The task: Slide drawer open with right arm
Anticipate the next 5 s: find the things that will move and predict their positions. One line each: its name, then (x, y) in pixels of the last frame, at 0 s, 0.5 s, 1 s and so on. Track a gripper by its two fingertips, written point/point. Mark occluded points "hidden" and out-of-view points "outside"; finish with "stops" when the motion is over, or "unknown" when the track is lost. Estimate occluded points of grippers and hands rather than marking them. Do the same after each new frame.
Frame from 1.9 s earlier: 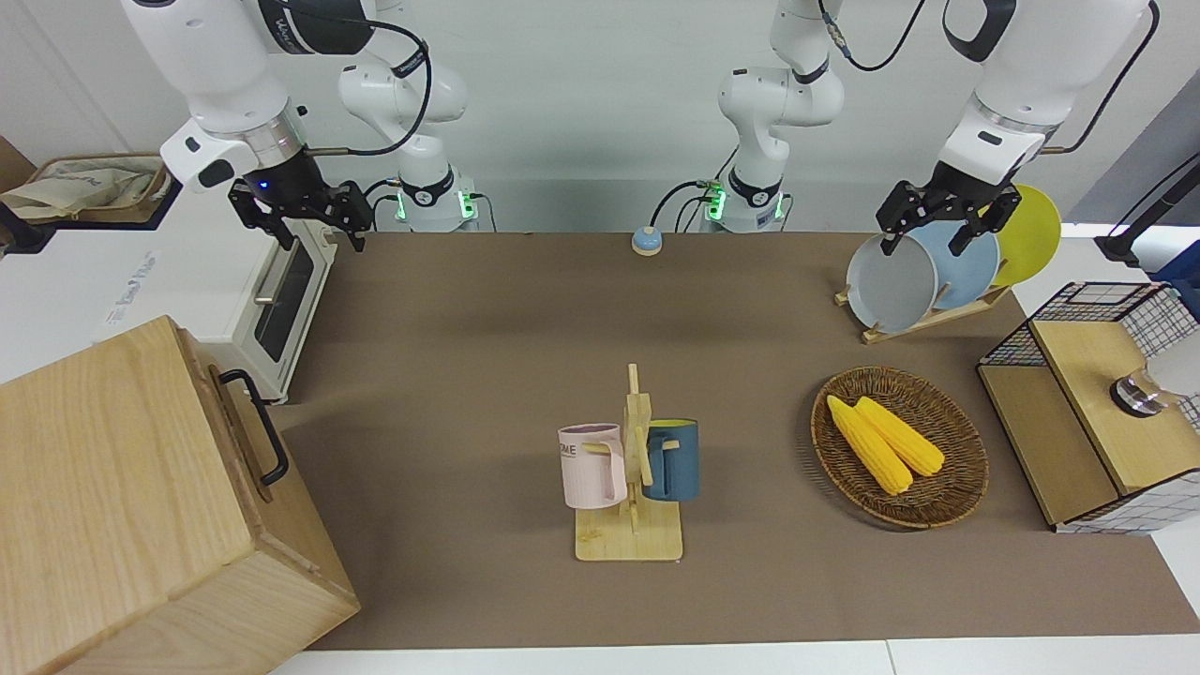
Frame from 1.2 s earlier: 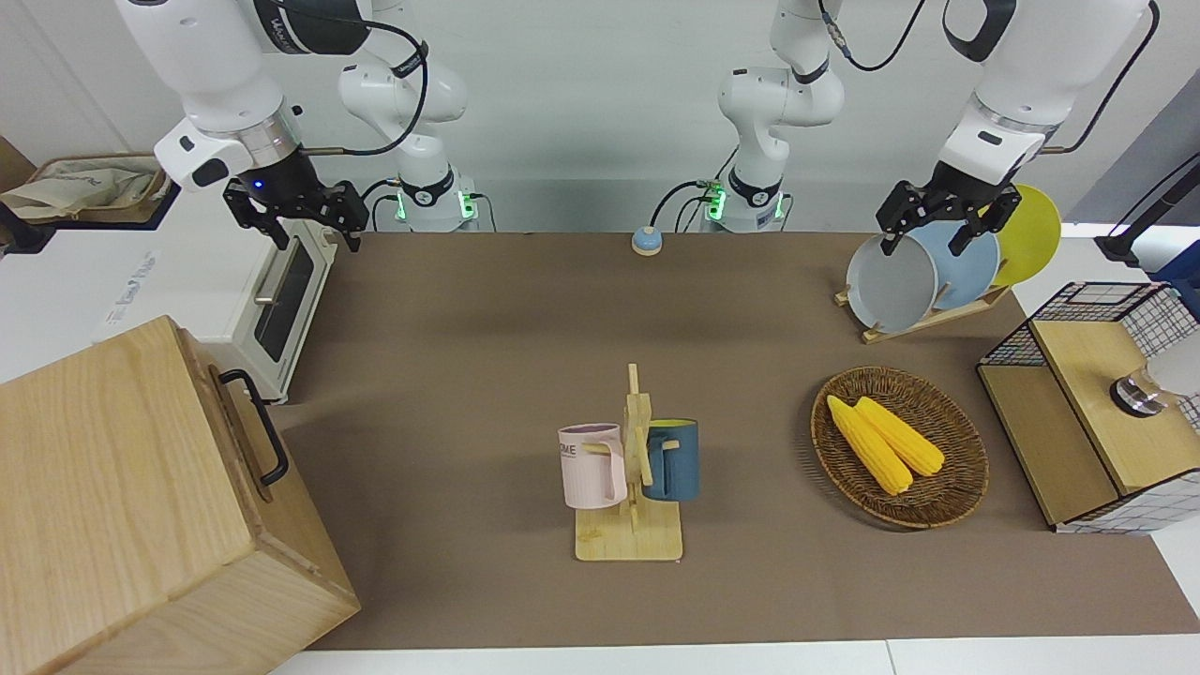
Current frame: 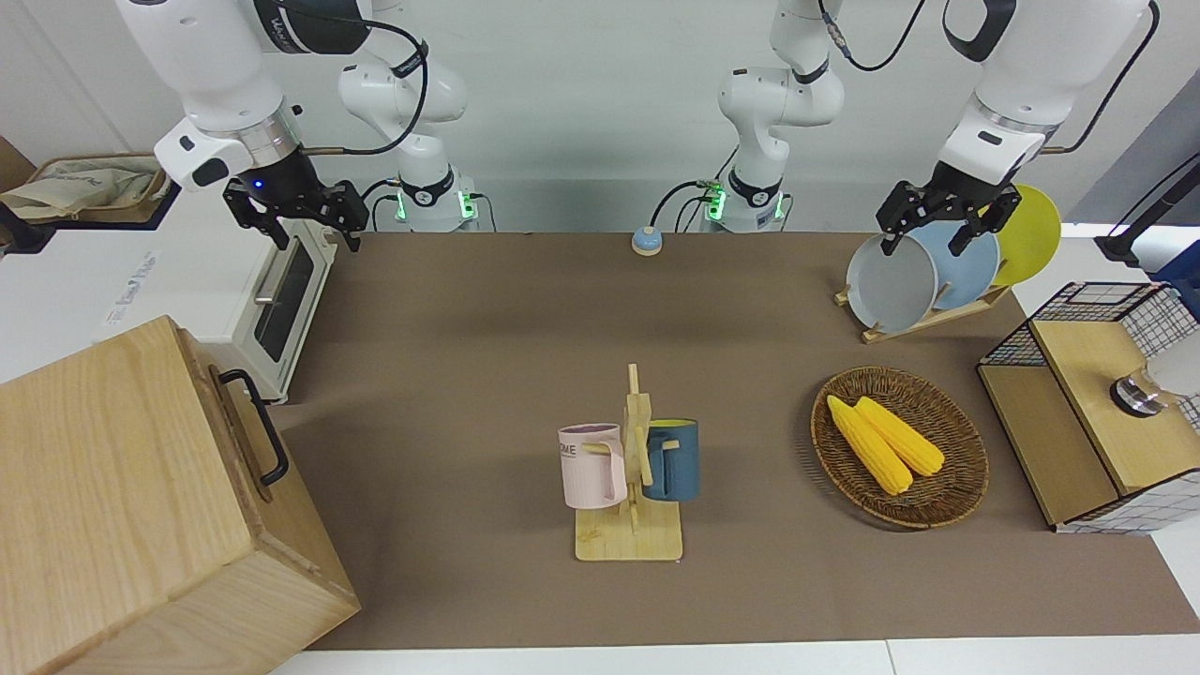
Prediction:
robot's right gripper: (290, 245)/(356, 247) (261, 254)/(332, 262) (255, 268)/(328, 282) (239, 304)/(308, 322) (269, 326)/(326, 349) (277, 365)/(320, 388) (275, 383)/(309, 409) (255, 390)/(287, 418) (237, 402)/(270, 427) (236, 417)/(247, 425) (239, 419)/(246, 425)

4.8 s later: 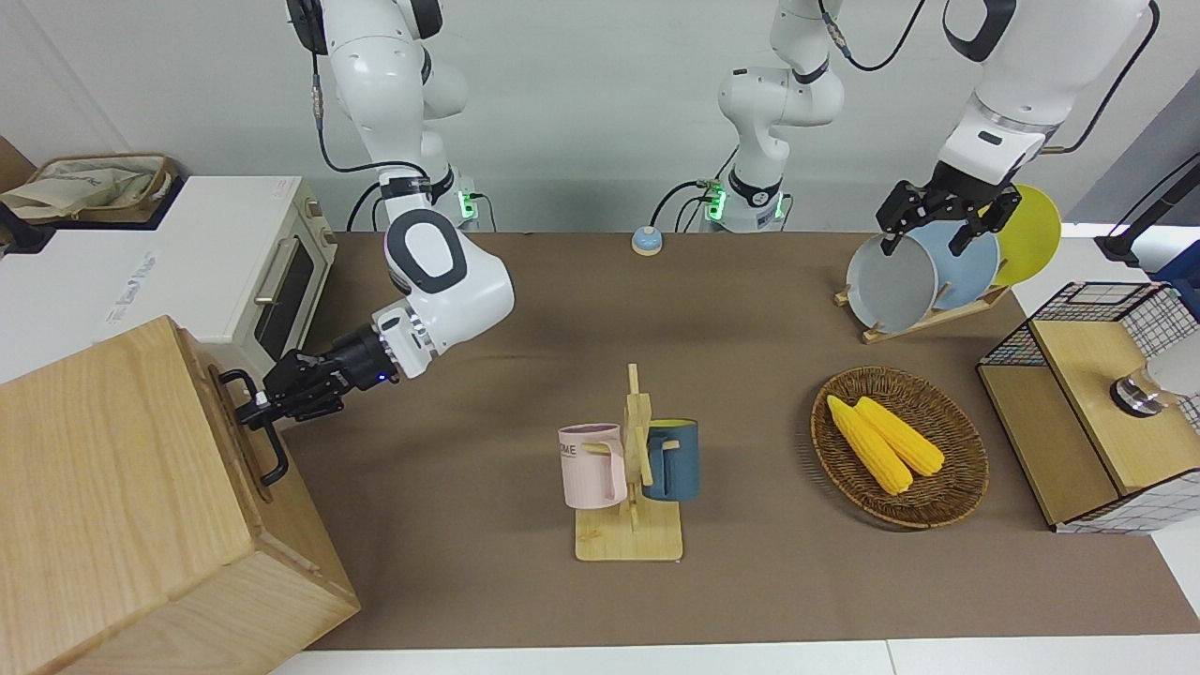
wooden drawer with black handle: (146, 499) (166, 490) (185, 481) (208, 471) (247, 453) (281, 438) (308, 425) (326, 417) (339, 411) (352, 405) (353, 405)
small green box: hidden hidden hidden (209, 447) (248, 429) (286, 411) (314, 397) (333, 389) (347, 384) (361, 379) (362, 379)
robot's right gripper: (238, 419)/(246, 425) (240, 419)/(248, 424) (260, 410)/(267, 415) (304, 389)/(310, 395) (348, 370)/(353, 376) (382, 354)/(386, 361) (409, 341)/(413, 348) (433, 333)/(436, 340) (452, 327)/(454, 334) (455, 325)/(458, 332) (488, 301)/(496, 329)

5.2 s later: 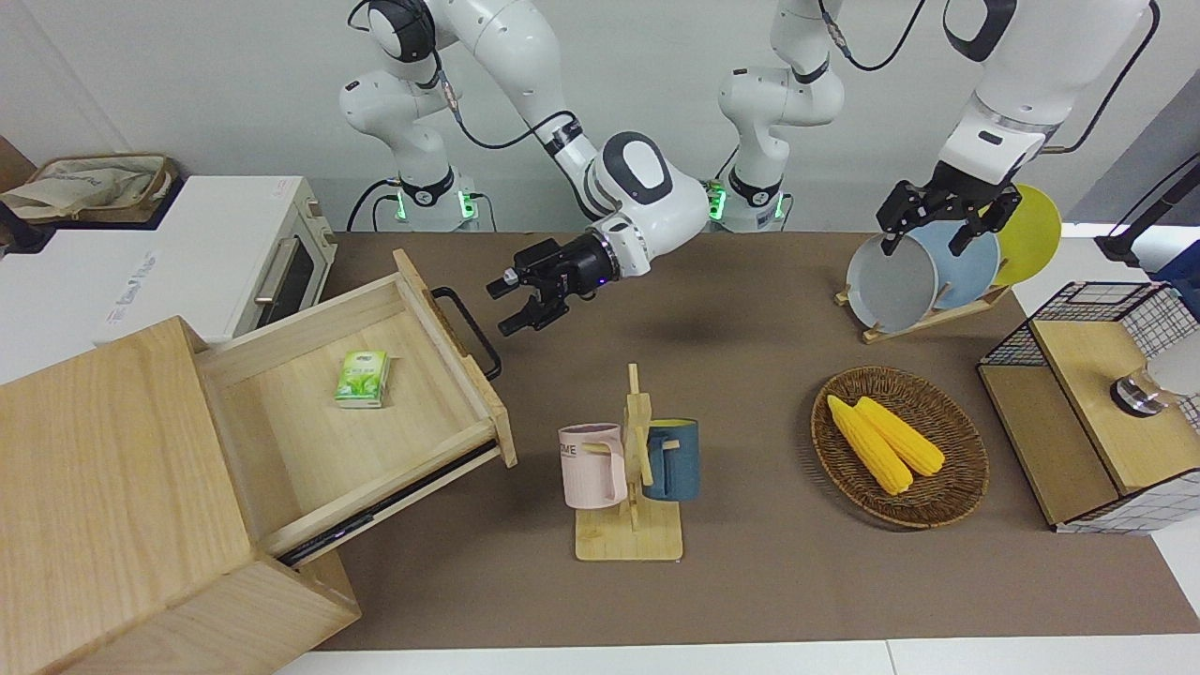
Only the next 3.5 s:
robot's right gripper: (490, 295)/(500, 330) (486, 289)/(504, 324) (456, 250)/(502, 275) (371, 218)/(441, 229) (287, 220)/(356, 225) (267, 222)/(333, 228) (269, 227)/(335, 232) (275, 243)/(340, 249)

